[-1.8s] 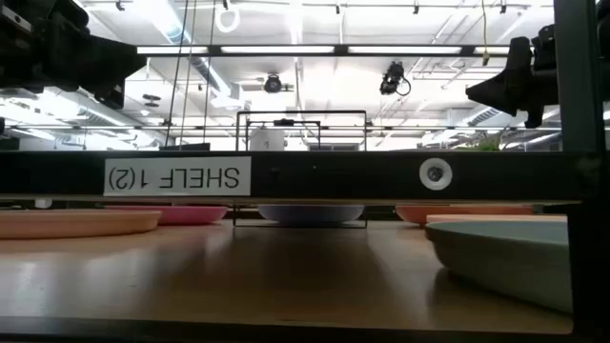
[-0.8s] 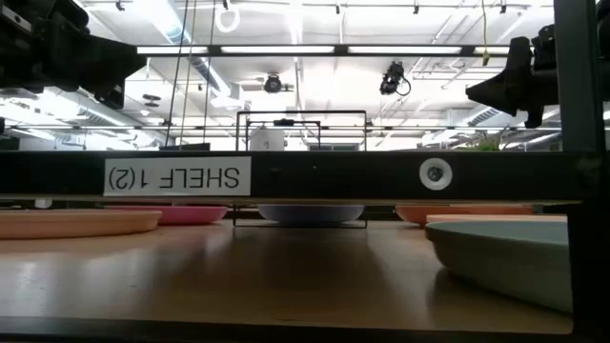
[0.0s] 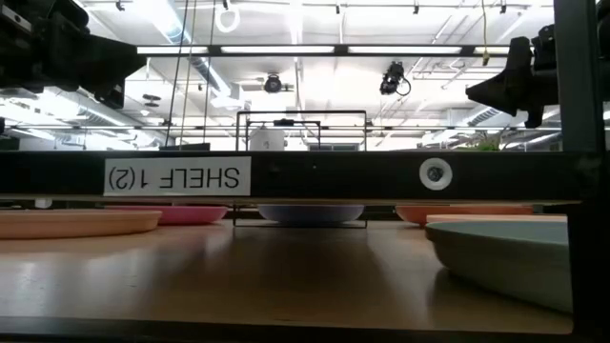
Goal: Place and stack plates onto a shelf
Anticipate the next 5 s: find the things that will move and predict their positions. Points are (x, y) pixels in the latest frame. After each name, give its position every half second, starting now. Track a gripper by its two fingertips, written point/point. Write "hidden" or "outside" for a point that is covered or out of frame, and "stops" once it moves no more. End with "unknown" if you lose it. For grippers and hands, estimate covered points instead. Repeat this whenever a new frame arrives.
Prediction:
red-orange plate: (464, 212) (464, 212) (464, 212) (464, 212) (464, 212) (465, 211) (464, 207) (460, 179) (457, 139) (374, 146) (285, 160)
robot's left gripper: (143, 59)/(134, 51) (144, 40)/(135, 31) (149, 49)/(142, 41) (154, 58)/(150, 50) (154, 79)/(148, 73) (156, 92)/(151, 87) (156, 93)/(151, 88) (156, 95)/(150, 90) (157, 92)/(152, 87) (157, 90)/(153, 85) (156, 96)/(152, 90)
robot's right gripper: (467, 92)/(469, 95) (466, 65)/(467, 69) (438, 125)/(440, 128) (425, 167)/(426, 168) (414, 189)/(420, 190) (432, 217)/(436, 214) (442, 218)/(443, 218) (442, 167)/(442, 168) (467, 116)/(467, 117) (369, 120)/(369, 120) (299, 161)/(299, 161)

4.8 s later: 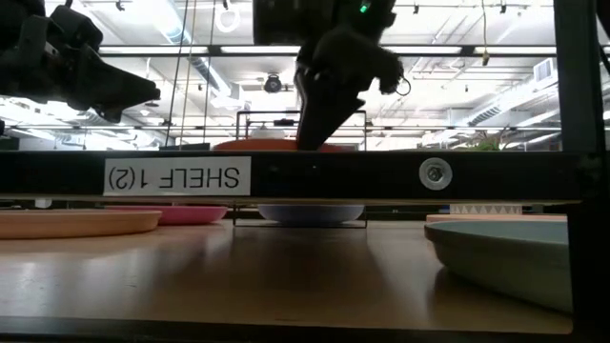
peach plate: (513, 228) (513, 228) (513, 228) (513, 228) (516, 228) hidden hidden (279, 59) (270, 115) (252, 140) (252, 140)
robot's left gripper: (157, 93)/(152, 88) (157, 105)/(153, 99) stops
robot's right gripper: (301, 156)/(301, 156) (291, 158)/(291, 157) (361, 123)/(361, 126) (448, 178)/(448, 175) (462, 230)/(465, 225) (488, 215)/(488, 214) (428, 85)/(428, 85) (379, 44)/(378, 44) (401, 130)/(398, 130) (420, 95)/(398, 96) (487, 153)/(474, 153)

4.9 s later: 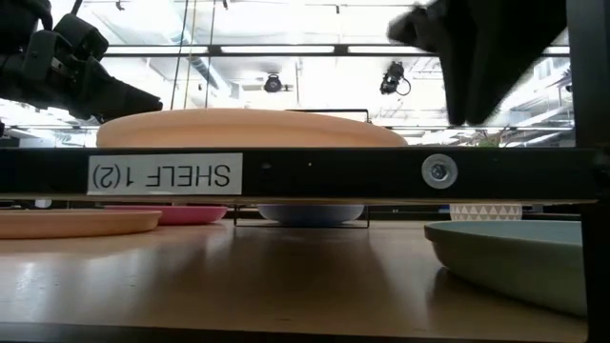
sage green plate: (547, 263) (548, 263) (554, 265) (551, 227) (489, 136) (369, 70) (291, 93) (244, 108) (244, 108) (249, 116) (252, 121)
robot's right gripper: (477, 126)/(462, 127) (517, 191)/(506, 192) (555, 241)/(537, 242) (522, 204)/(521, 204) (491, 131)/(491, 131) (378, 117)/(378, 117) (318, 130)/(322, 137) (355, 99)/(355, 106) (353, 115)/(348, 123) (349, 135)/(343, 140) (448, 103)/(443, 108)

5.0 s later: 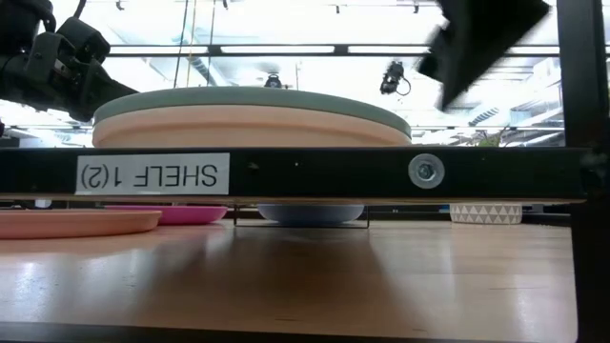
robot's left gripper: (159, 110)/(156, 106) (159, 110)/(156, 106) (159, 111)/(156, 106) (159, 111)/(156, 106) (160, 109)/(156, 105) (164, 67)/(160, 61) (164, 78)/(161, 76) (166, 83)/(163, 83) (162, 122)/(161, 119) (166, 166)/(168, 166) (179, 195)/(183, 197)
robot's right gripper: (448, 103)/(443, 108) (605, 173)/(561, 178) outside/(597, 219) (560, 173)/(559, 173) (460, 131)/(462, 131) (389, 130)/(391, 131) (358, 138)/(370, 144) (429, 132)/(436, 136) (404, 138)/(406, 136) (387, 160)/(389, 158) (377, 147)/(380, 145)

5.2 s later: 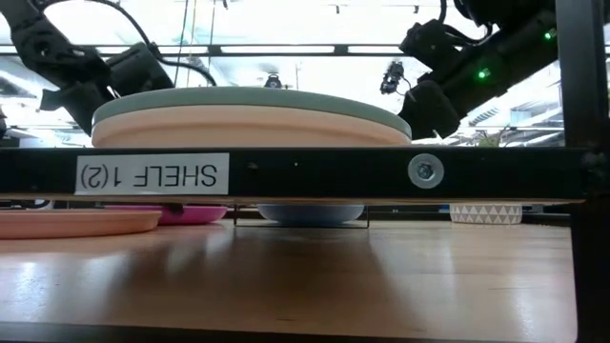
magenta plate: (165, 213) (209, 149) (254, 85) (290, 39) hidden hidden hidden hidden hidden hidden hidden
salmon pink plate: (67, 223) (67, 223) (67, 223) (67, 223) (67, 223) (67, 223) (67, 223) (69, 194) (142, 109) (247, 48) hidden
robot's left gripper: (177, 206)/(181, 210) (177, 210)/(177, 211) (245, 85)/(245, 86) outside (265, 109)/(262, 110) (222, 98)/(209, 86) (82, 188)/(62, 180) (53, 231)/(48, 233) (170, 63)/(170, 62) (237, 55)/(236, 54) (256, 141)/(254, 140)
robot's right gripper: (373, 142)/(376, 140) (380, 142)/(382, 141) (380, 145)/(381, 144) (393, 136)/(395, 134) (405, 128)/(407, 125) (407, 128)/(408, 125) (403, 125)/(405, 122) (394, 117)/(396, 114) (391, 118)/(393, 115) stops

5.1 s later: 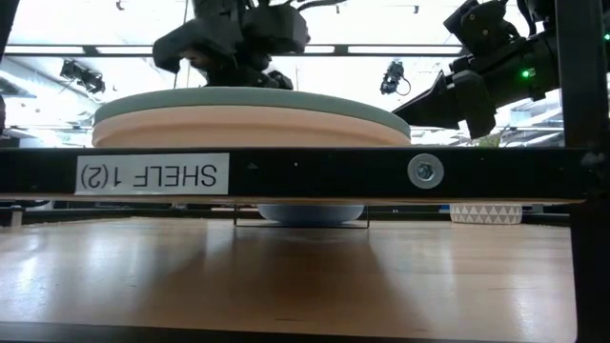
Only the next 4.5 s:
robot's left gripper: (257, 147)/(255, 146) (271, 131)/(261, 129) (258, 138)/(250, 138) (251, 143)/(245, 144) (220, 133)/(213, 134) (223, 124)/(216, 127) (219, 135)/(211, 136) (222, 144)/(210, 152) (220, 143)/(206, 151) (227, 141)/(213, 150)
robot's right gripper: (389, 118)/(391, 116) (389, 118)/(391, 116) (388, 117)/(389, 115) (349, 156)/(350, 155) (352, 166)/(352, 166) (351, 164)/(351, 163) (350, 161)/(350, 161) (349, 158)/(349, 158) (347, 155)/(347, 155) (346, 153)/(346, 153)

